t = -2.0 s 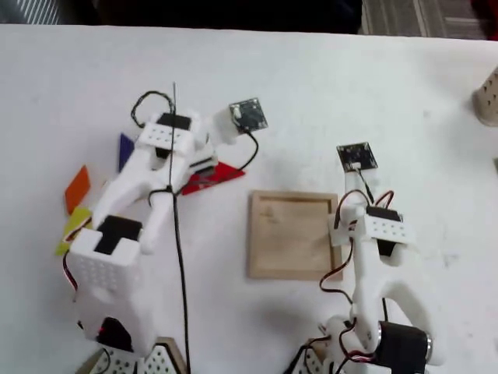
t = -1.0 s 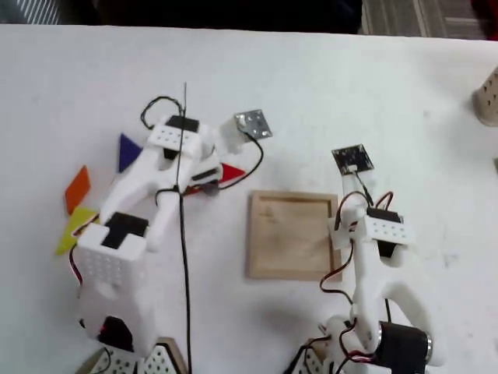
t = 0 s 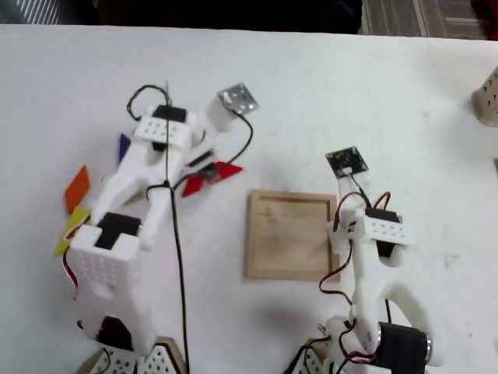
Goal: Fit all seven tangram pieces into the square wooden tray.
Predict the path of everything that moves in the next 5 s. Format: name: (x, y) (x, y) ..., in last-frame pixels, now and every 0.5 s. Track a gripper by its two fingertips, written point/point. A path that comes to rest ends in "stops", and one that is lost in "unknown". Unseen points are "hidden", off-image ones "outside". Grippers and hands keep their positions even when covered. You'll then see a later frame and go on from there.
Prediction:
large red triangle: (210, 175) (210, 175) (213, 172) (223, 158) (224, 150) stops
left gripper: (212, 181)/(201, 175) (213, 188)/(197, 173) (214, 191)/(196, 171) (214, 174)/(201, 165) (212, 160)/(201, 156) (212, 149)/(202, 148) (220, 143)/(210, 142) (221, 149)/(210, 147) (221, 156)/(211, 153) (197, 139)/(188, 137) (161, 155)/(151, 154)

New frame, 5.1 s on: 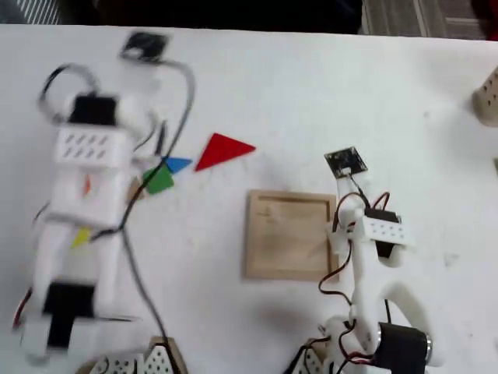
large red triangle: (223, 151) (223, 151) (223, 151) (223, 151) (220, 153) (205, 159) (204, 160) (204, 168) (203, 187) (202, 206) (202, 217)
small light blue triangle: (176, 164) (176, 164) (176, 164) (176, 164) (174, 162) (167, 156) stops
left gripper: (154, 161)/(143, 159) (128, 197)/(118, 197) (106, 225)/(97, 226) (105, 222)/(96, 223) stops
right gripper: (338, 248)/(348, 245) (311, 213)/(321, 210) (282, 176)/(292, 173) (253, 138)/(262, 136) (244, 144)/(254, 141) (226, 174)/(236, 170) (217, 174)/(226, 170) (201, 164)/(211, 160) (199, 179)/(208, 175) (196, 194)/(205, 190) (195, 210)/(204, 206)

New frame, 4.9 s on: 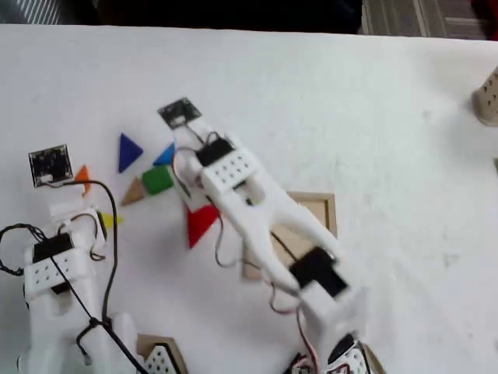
large red triangle: (202, 217) (202, 217) (193, 222) (194, 221) (196, 216) (194, 214) (194, 214) (198, 216) (202, 233) (203, 239) (204, 238)
right gripper: (195, 207)/(204, 203) (195, 223)/(205, 219) (181, 235)/(191, 231) (183, 231)/(192, 228) (188, 222)/(197, 219) (185, 220)/(194, 217) (181, 222)/(190, 219) (184, 219)/(194, 216) (188, 225)/(197, 220) (195, 248)/(203, 242) (194, 263)/(203, 258)

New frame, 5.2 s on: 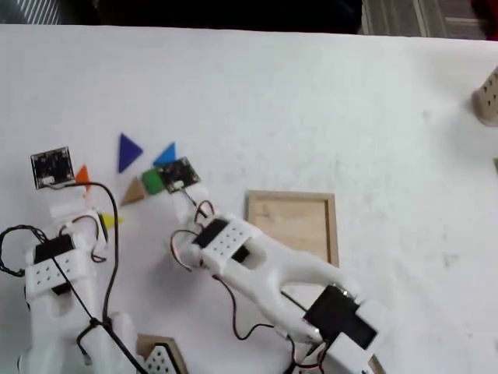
large red triangle: (205, 237) (212, 235) (212, 231) (208, 228) (208, 225) (207, 223) (209, 222) (210, 222) (210, 222) (209, 223) (203, 219)
right gripper: (191, 265)/(201, 260) (201, 255)/(210, 251) (207, 250)/(216, 245) (209, 248)/(218, 243) (210, 245)/(219, 240) (212, 242)/(220, 237) (202, 237)/(210, 231) stops

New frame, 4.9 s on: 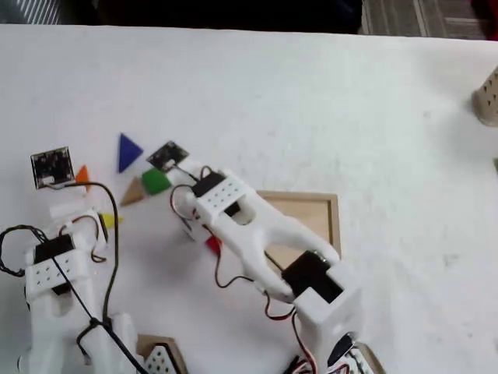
large red triangle: (206, 222) (190, 209) (177, 204) (175, 205) (174, 203) (174, 203) (174, 203) (174, 203) (172, 203) (169, 204) (167, 205)
right gripper: (199, 238)/(208, 232) (198, 239)/(207, 233) (198, 236)/(206, 230) (181, 218)/(189, 212) (160, 222)/(168, 215) (158, 222)/(166, 215) (159, 223)/(167, 216) (160, 225)/(168, 218) (162, 227)/(170, 220) (164, 229)/(171, 221) (166, 231)/(173, 223)

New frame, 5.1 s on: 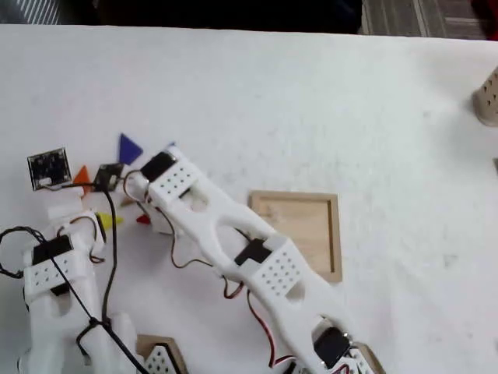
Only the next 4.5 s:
large red triangle: (167, 206) (162, 204) (160, 199) (158, 194) (157, 192) (156, 193) (164, 198) (179, 208) (199, 219) (209, 223)
left gripper: (103, 222)/(94, 223) (103, 222)/(94, 223) (100, 223)/(90, 224) (95, 224)/(85, 226) (83, 223)/(74, 227) (76, 222)/(68, 226) stops
right gripper: (167, 231)/(174, 224) (168, 226)/(175, 218) (185, 229)/(193, 222) (207, 234)/(215, 228) (204, 224)/(213, 218) (168, 212)/(176, 205) (152, 212)/(161, 206) (159, 217)/(168, 210) (181, 225)/(190, 218) (213, 242)/(218, 233)

